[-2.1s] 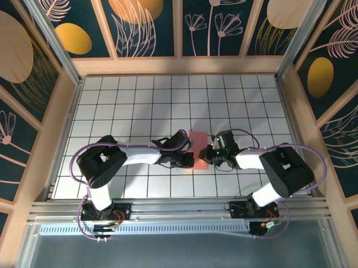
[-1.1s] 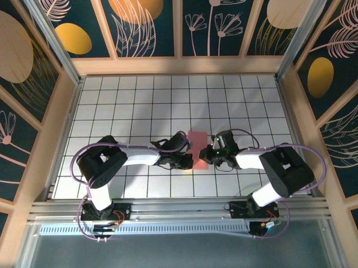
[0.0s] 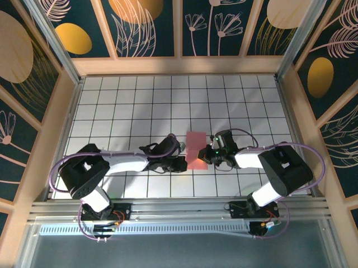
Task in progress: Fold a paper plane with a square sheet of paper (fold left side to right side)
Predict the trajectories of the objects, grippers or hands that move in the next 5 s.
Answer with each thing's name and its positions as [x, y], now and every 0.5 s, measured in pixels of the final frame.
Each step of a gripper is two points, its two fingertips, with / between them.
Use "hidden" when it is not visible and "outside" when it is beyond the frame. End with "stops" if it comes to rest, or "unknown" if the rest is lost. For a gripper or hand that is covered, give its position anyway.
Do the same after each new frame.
robot's left gripper: [186, 168]/[186, 168] [191, 163]/[191, 163] [189, 164]/[189, 164] [189, 165]/[189, 165] [189, 165]/[189, 165] [189, 164]/[189, 164] [190, 164]/[190, 164] [189, 164]/[190, 164] [189, 164]/[189, 164] [190, 164]/[190, 164] [199, 156]/[199, 156]
robot's right gripper: [198, 158]/[198, 158] [198, 158]/[198, 158] [198, 158]/[198, 158] [197, 156]/[197, 156] [193, 159]/[193, 159] [194, 158]/[194, 158] [203, 152]/[203, 152] [210, 146]/[210, 146] [198, 151]/[198, 151] [200, 154]/[200, 154] [200, 154]/[200, 154]

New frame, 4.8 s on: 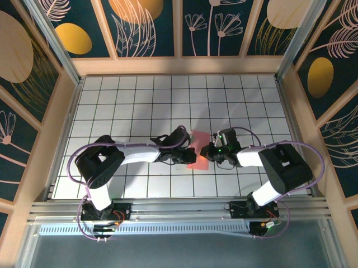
robot's left gripper: [195, 160]/[195, 160] [200, 156]/[200, 156] [197, 158]/[197, 158] [197, 158]/[197, 158] [197, 160]/[197, 160] [194, 162]/[194, 162] [191, 165]/[191, 165] [189, 168]/[189, 168] [186, 171]/[186, 171] [180, 155]/[183, 155] [183, 145]/[188, 144]
robot's right gripper: [200, 154]/[200, 155] [201, 154]/[201, 154] [201, 154]/[201, 154] [201, 154]/[201, 154] [201, 154]/[201, 154] [201, 154]/[201, 154] [201, 155]/[201, 155] [201, 155]/[201, 155] [201, 154]/[202, 154] [204, 141]/[207, 142] [213, 138]/[222, 144]

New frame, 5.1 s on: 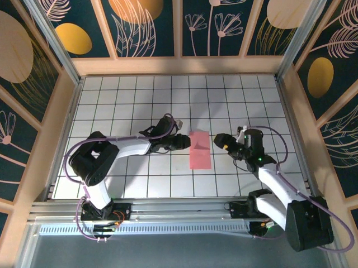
pink paper sheet: [200, 150] [200, 150] [200, 150] [197, 149] [195, 149] [194, 149] [193, 149] [193, 149] [194, 143] [195, 138] [197, 128]
robot's left gripper: [184, 145]/[189, 144] [187, 148]/[191, 148] [190, 151]/[193, 150] [190, 147]/[190, 147] [187, 146]/[187, 146] [187, 145]/[187, 145] [185, 147]/[185, 147] [184, 150]/[185, 150] [182, 150]/[185, 149] [169, 135]/[180, 131] [176, 120]/[181, 119]
robot's right gripper: [214, 139]/[224, 147] [216, 141]/[223, 149] [216, 141]/[223, 150] [212, 147]/[218, 153] [200, 145]/[205, 149] [197, 143]/[202, 148] [194, 142]/[199, 146] [194, 145]/[198, 148] [196, 148]/[197, 148] [200, 134]/[200, 134] [213, 111]/[213, 111]

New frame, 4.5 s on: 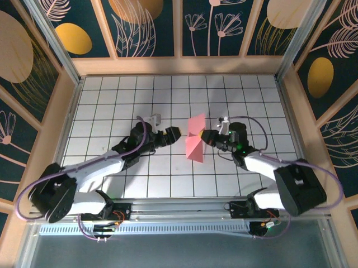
pink paper sheet: [195, 138] [197, 128] [198, 117] [199, 111] [198, 112] [192, 119] [183, 121] [170, 138] [175, 149] [180, 151] [183, 150]
robot's left gripper: [170, 135]/[180, 132] [175, 120]/[181, 119] [193, 125]/[195, 125] [194, 124]/[194, 124] [194, 125]/[194, 125] [190, 130]/[190, 130] [178, 132]/[178, 132] [168, 148]/[168, 148] [177, 160]/[179, 161] [187, 157]/[195, 159] [190, 136]/[201, 136]
robot's right gripper: [200, 134]/[200, 134] [213, 111]/[213, 111] [207, 108]/[207, 108] [206, 108]/[206, 108] [206, 109]/[206, 110] [216, 110]/[221, 112] [231, 123]/[241, 126] [237, 123]/[249, 127] [237, 124]/[249, 129] [231, 127]/[242, 131] [218, 132]/[225, 135]

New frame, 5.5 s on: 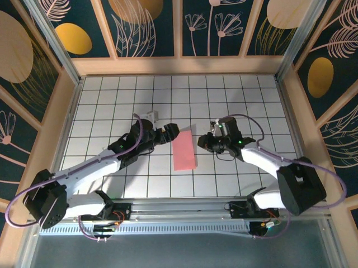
robot's left gripper: [165, 132]/[177, 128] [154, 135]/[167, 131] [158, 139]/[170, 135] [169, 147]/[177, 144] [172, 154]/[179, 151] [173, 156]/[180, 153] [172, 155]/[179, 153] [175, 156]/[180, 154] [177, 155]/[181, 154] [179, 153]/[179, 153] [181, 153]/[181, 153]
robot's right gripper: [197, 144]/[199, 144] [192, 150]/[192, 150] [193, 151]/[193, 152] [193, 151]/[193, 152] [193, 152]/[193, 152] [193, 152]/[193, 152] [193, 152]/[193, 152] [193, 152]/[193, 152] [193, 151]/[193, 152] [194, 144]/[197, 145] [184, 158]/[193, 155]

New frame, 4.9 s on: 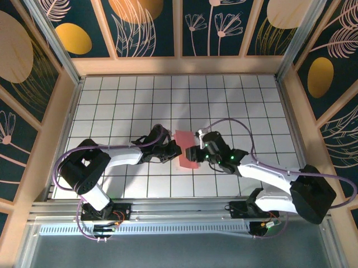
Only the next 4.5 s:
pink paper sheet: [186, 149] [186, 149] [186, 149] [186, 149] [184, 149] [180, 152] [180, 153] stops
robot's left gripper: [181, 153]/[181, 153] [181, 153]/[181, 153] [182, 153]/[182, 153] [182, 153]/[182, 153] [177, 152]/[181, 150] [163, 141]/[168, 137] [175, 137]/[177, 136] [179, 146]/[179, 146] stops
robot's right gripper: [187, 152]/[195, 150] [180, 174]/[190, 167] [181, 170]/[189, 163] [183, 166]/[186, 163] [182, 163]/[182, 163] [183, 164]/[183, 164] [180, 167]/[180, 167] [178, 168]/[178, 168] [180, 167]/[180, 167] [184, 165]/[184, 165]

